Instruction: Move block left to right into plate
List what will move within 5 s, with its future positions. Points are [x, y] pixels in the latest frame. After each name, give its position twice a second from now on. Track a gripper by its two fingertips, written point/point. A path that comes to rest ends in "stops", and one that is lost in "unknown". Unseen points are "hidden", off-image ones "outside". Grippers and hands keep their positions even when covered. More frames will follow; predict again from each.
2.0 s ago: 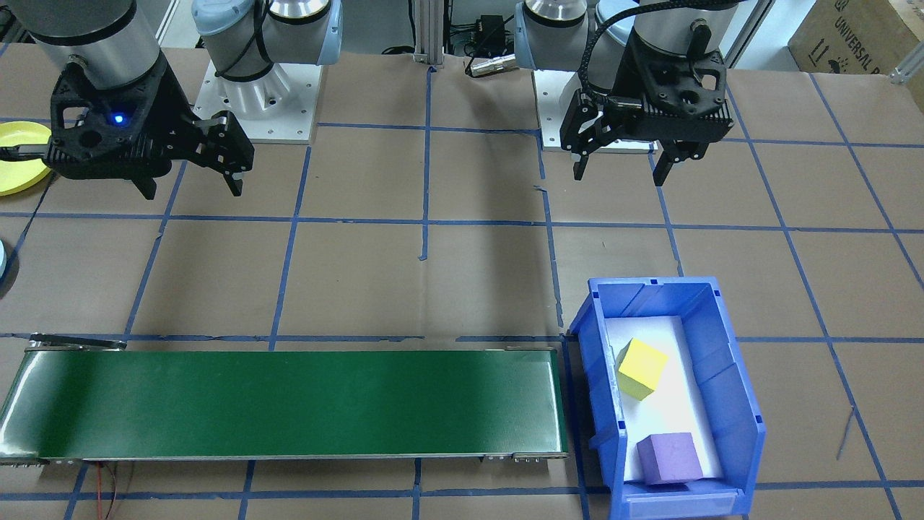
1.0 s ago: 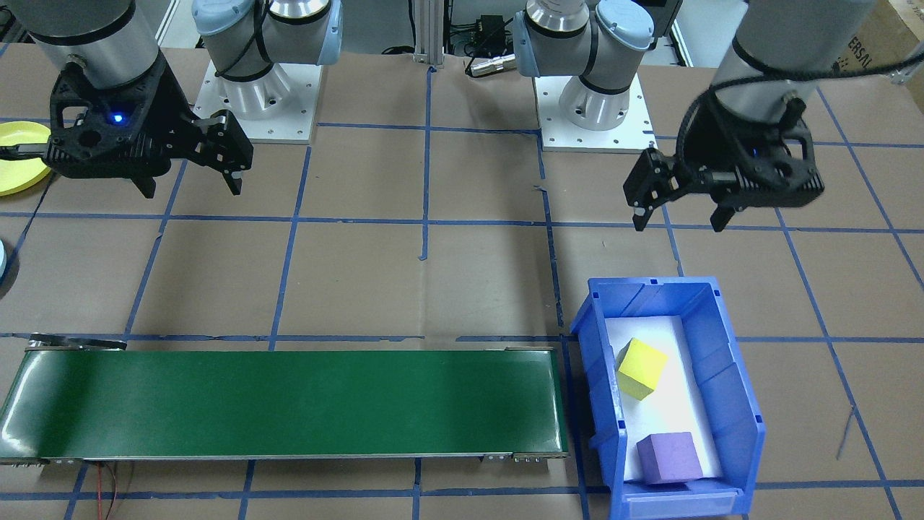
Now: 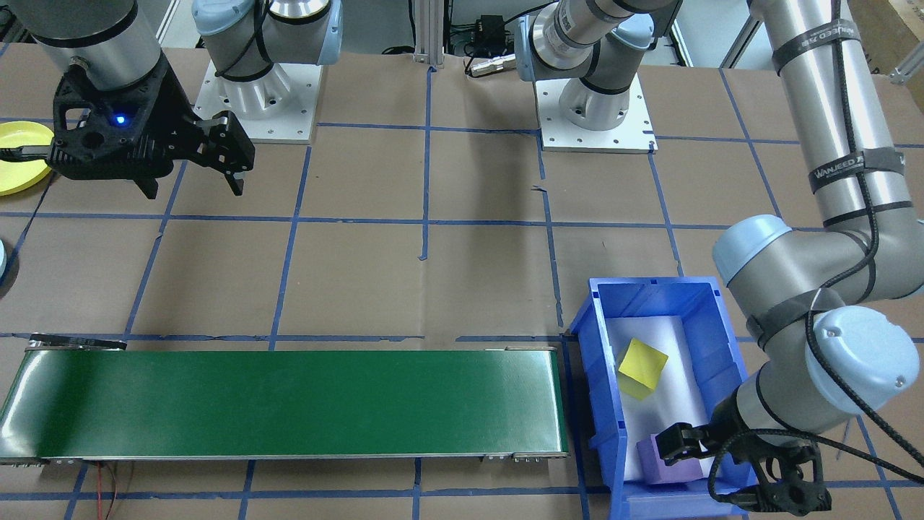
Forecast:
purple block: [668, 458] [668, 458] [658, 452] [628, 435] [597, 417] [562, 406] [516, 410] [469, 415] [439, 416] [415, 416] [391, 416]
left gripper: [152, 198]/[238, 195] [146, 199]/[234, 196] [143, 199]/[231, 196] [142, 199]/[230, 196] [141, 199]/[230, 196] [126, 203]/[212, 201] [73, 215]/[146, 216] [20, 228]/[80, 232] [19, 279]/[75, 279] [34, 343]/[91, 336] [48, 392]/[104, 382]
right gripper: [668, 459]/[731, 497] [653, 465]/[712, 497] [633, 462]/[688, 489] [603, 442]/[656, 464] [573, 423]/[624, 440] [548, 404]/[599, 417] [536, 386]/[595, 400] [523, 367]/[590, 383] [557, 352]/[619, 374] [605, 337]/[660, 367] [643, 331]/[690, 366]

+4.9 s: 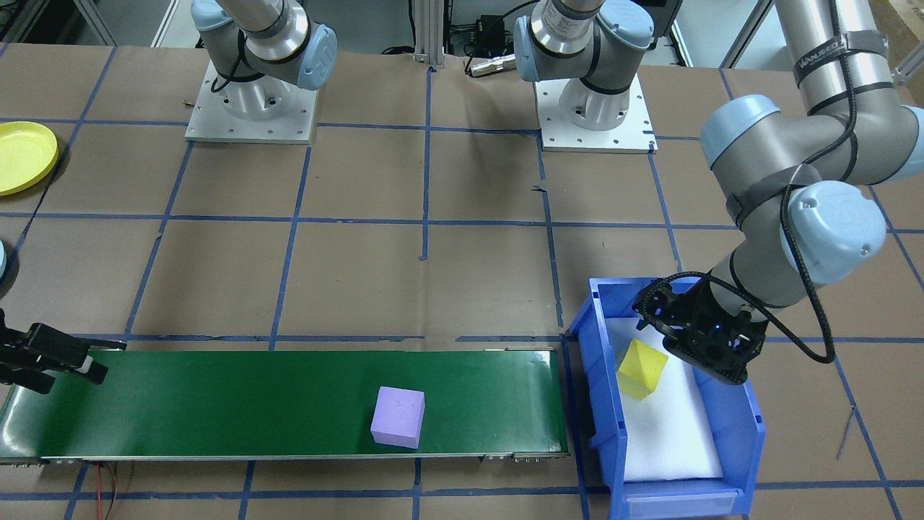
purple block: [397, 416] [372, 417] [346, 417] [323, 417] [302, 417] [275, 417] [247, 417] [222, 417] [203, 417] [184, 417] [155, 417]
yellow block: [642, 368] [652, 373] [661, 379] [648, 372] [611, 357] [552, 378] [498, 395] [477, 393] [460, 393] [442, 393] [418, 393]
left gripper: [46, 391]/[102, 380] [55, 395]/[109, 387] [65, 399]/[115, 395] [69, 402]/[118, 399] stops
right gripper: [642, 326]/[690, 363] [645, 344]/[690, 375] [647, 362]/[689, 388] [631, 362]/[673, 382] [592, 347]/[639, 362] [531, 370]/[578, 386] [483, 372]/[533, 388] [509, 252]/[585, 266] [527, 216]/[604, 229] [546, 180]/[623, 192] [557, 163]/[635, 174]

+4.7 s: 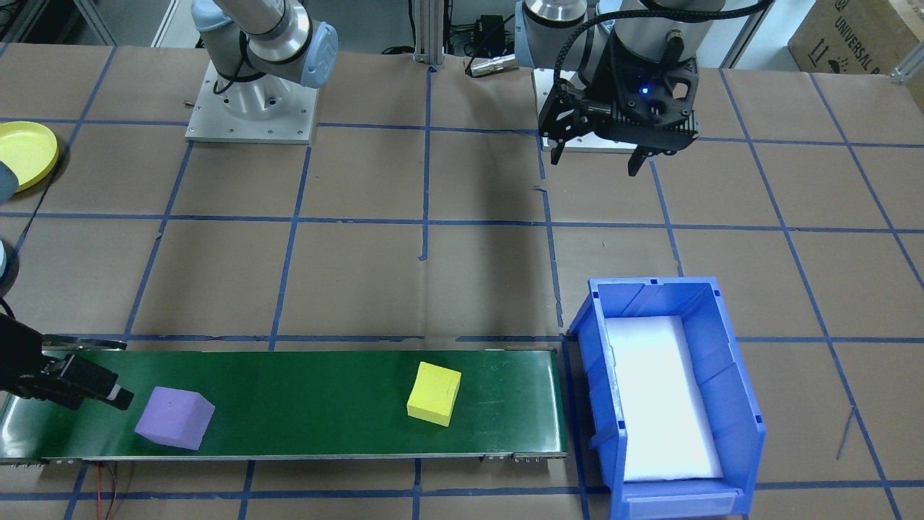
purple block: [175, 417] [136, 416] [97, 415] [66, 415] hidden hidden hidden hidden hidden hidden hidden
yellow block: [433, 393] [404, 393] [375, 394] [347, 394] [321, 394] [298, 394] [275, 394] [250, 394] [225, 395] [200, 395] [175, 396]
left gripper: [78, 406]/[127, 404] [73, 404]/[115, 406] [68, 402]/[103, 408] [64, 400]/[94, 409] outside outside outside outside outside [58, 426]/[90, 432] [67, 421]/[100, 429]
right gripper: [554, 163]/[632, 175] [559, 162]/[637, 173] [564, 161]/[642, 171] [567, 160]/[645, 169] [568, 160]/[646, 169] [570, 162]/[648, 169] [572, 164]/[650, 170] [576, 170]/[656, 175] stops

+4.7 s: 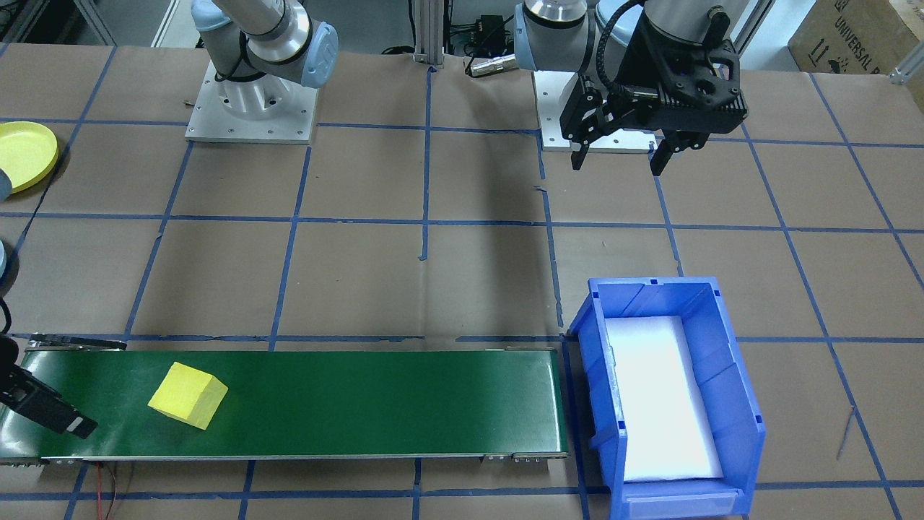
yellow block: [188, 396] [164, 396] [140, 396] [121, 396] hidden hidden hidden hidden [12, 159] [10, 155] [9, 150]
left gripper: [58, 426]/[90, 432] [76, 416]/[110, 426] [95, 406]/[130, 419] [110, 399]/[146, 415] outside outside outside outside outside outside outside

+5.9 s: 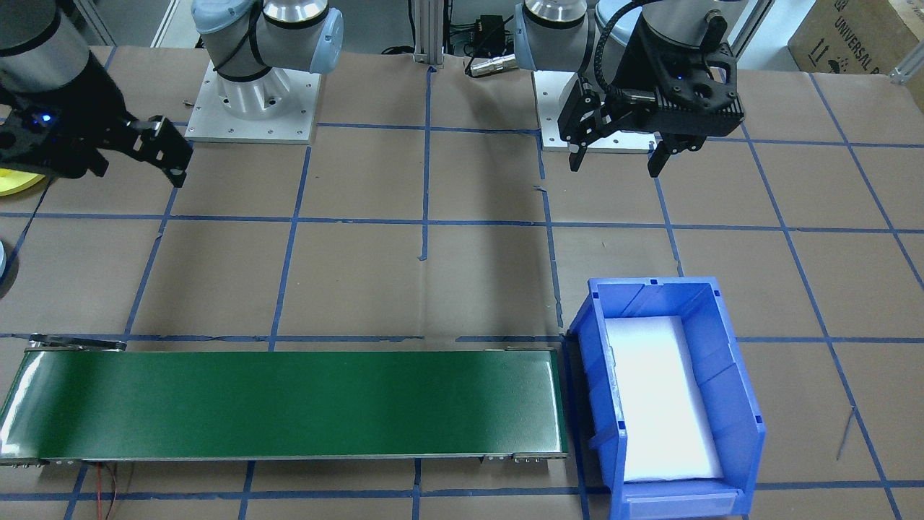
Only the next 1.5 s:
left gripper: [100, 175]/[178, 185] [127, 182]/[207, 190] [154, 188]/[237, 194] [176, 194]/[260, 198]

